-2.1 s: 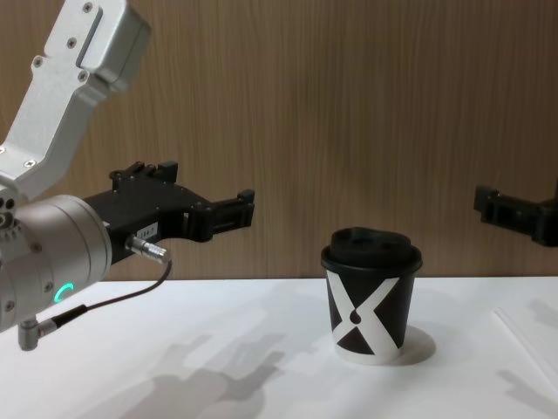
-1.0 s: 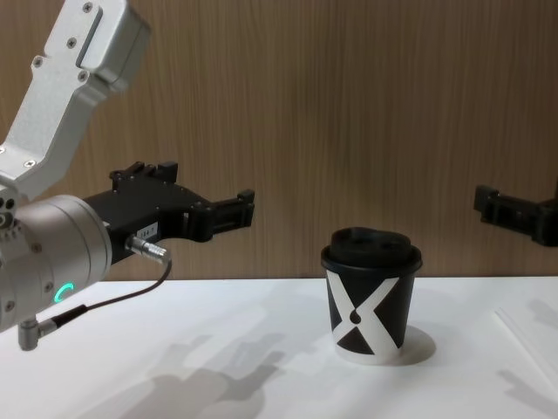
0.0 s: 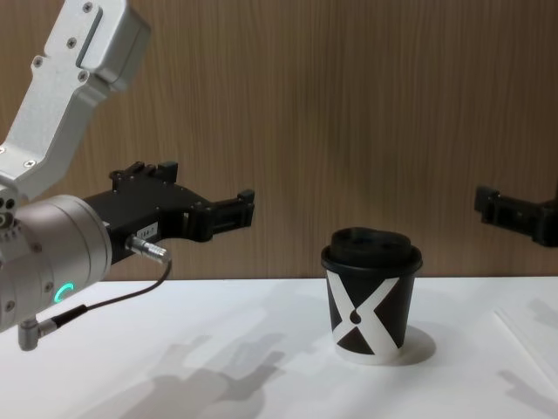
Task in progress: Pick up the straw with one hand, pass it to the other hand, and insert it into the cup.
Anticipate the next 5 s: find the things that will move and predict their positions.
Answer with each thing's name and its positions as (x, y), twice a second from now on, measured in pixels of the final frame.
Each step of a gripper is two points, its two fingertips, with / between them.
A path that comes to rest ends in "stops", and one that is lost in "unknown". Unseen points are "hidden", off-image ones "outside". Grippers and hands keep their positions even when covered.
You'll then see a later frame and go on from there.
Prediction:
right gripper: (482, 199)/(556, 187) (505, 242)/(556, 229) (530, 298)/(556, 282) (533, 335)/(556, 317) (524, 349)/(556, 331) (514, 354)/(556, 336) (507, 359)/(556, 341) (507, 367)/(556, 349) (512, 376)/(556, 358) (518, 380)/(556, 362) (528, 381)/(556, 365)

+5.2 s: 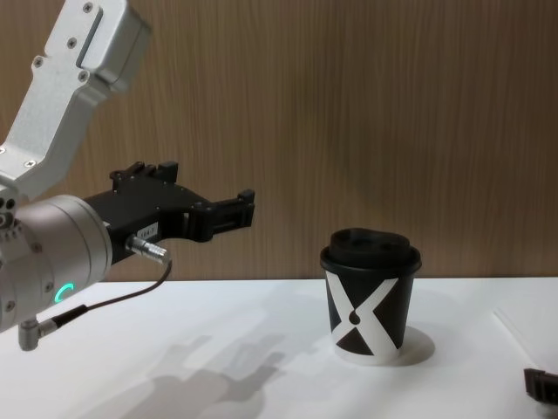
white straw: (535, 357) (530, 353) (525, 349) (522, 331) (529, 255) (535, 180) (505, 120) (483, 93) (459, 84) (440, 81) (435, 81)
right gripper: (532, 381)/(556, 366) (541, 379)/(556, 368) (551, 377)/(556, 369) (556, 361)/(556, 357) (556, 290)/(556, 285) (556, 218)/(556, 213) (556, 162)/(556, 155) (556, 134)/(556, 128) (545, 127)/(548, 120) (525, 123)/(528, 117) (520, 123)/(523, 116)

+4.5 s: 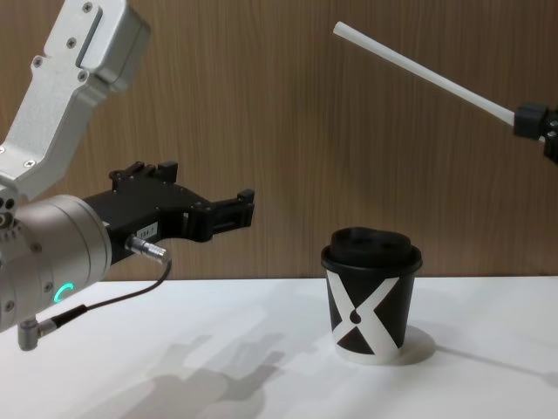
left gripper: (248, 203)/(170, 172) (256, 195)/(179, 167) (273, 175)/(197, 156) (295, 141)/(228, 149) (328, 118)/(266, 155) (366, 62)/(311, 122) (398, 18)/(350, 91) (420, 0)/(376, 71) (432, 0)/(391, 68) (436, 2)/(397, 62) (428, 12)/(402, 51)
right gripper: (525, 123)/(528, 117) (520, 123)/(523, 116) (516, 122)/(520, 116) (515, 121)/(519, 115) (515, 121)/(519, 115) (515, 121)/(519, 115) (515, 121)/(519, 115) (515, 121)/(519, 115) (515, 121)/(519, 115) (514, 122)/(519, 114) (510, 125)/(520, 111)

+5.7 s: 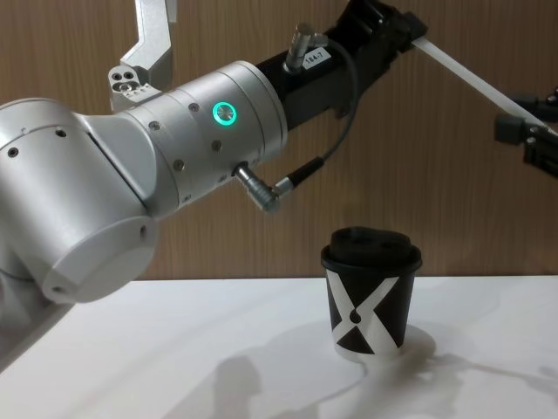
white straw: (459, 69) (439, 71) (405, 77) (375, 73) (372, 75) (376, 83) (379, 90) (382, 102) (383, 115) (385, 122) (384, 133)
left gripper: (417, 25)/(410, 34) (397, 20)/(391, 28) (366, 15)/(360, 21) (350, 0)/(343, 3) (360, 0)/(353, 0) (369, 9)/(361, 9) (378, 18)/(370, 18) (383, 36)/(375, 36) (385, 55)/(377, 54) (387, 66)/(379, 65) (386, 79)/(379, 78)
right gripper: (505, 129)/(521, 106) (494, 145)/(526, 93) (487, 156)/(533, 84) stops

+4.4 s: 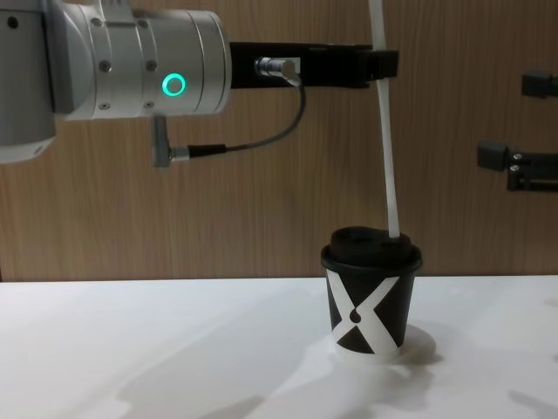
white straw: (385, 120) (384, 130) (384, 154) (389, 216) (400, 241) stops
left gripper: (387, 64)/(379, 63) (387, 76)/(379, 75) (387, 90)/(376, 88) (397, 100)/(368, 97) (418, 105)/(349, 100) (422, 104)/(336, 98) (394, 87)/(311, 79) (365, 70)/(286, 60) (360, 51)/(281, 40) (366, 37)/(285, 25) (368, 32)/(287, 19)
right gripper: (487, 156)/(533, 84) (487, 156)/(533, 84) (487, 156)/(533, 84) (487, 156)/(533, 84) (487, 156)/(533, 84) (487, 141)/(534, 72) outside outside (507, 0)/(556, 0) (492, 0)/(556, 0) (480, 0)/(556, 0)

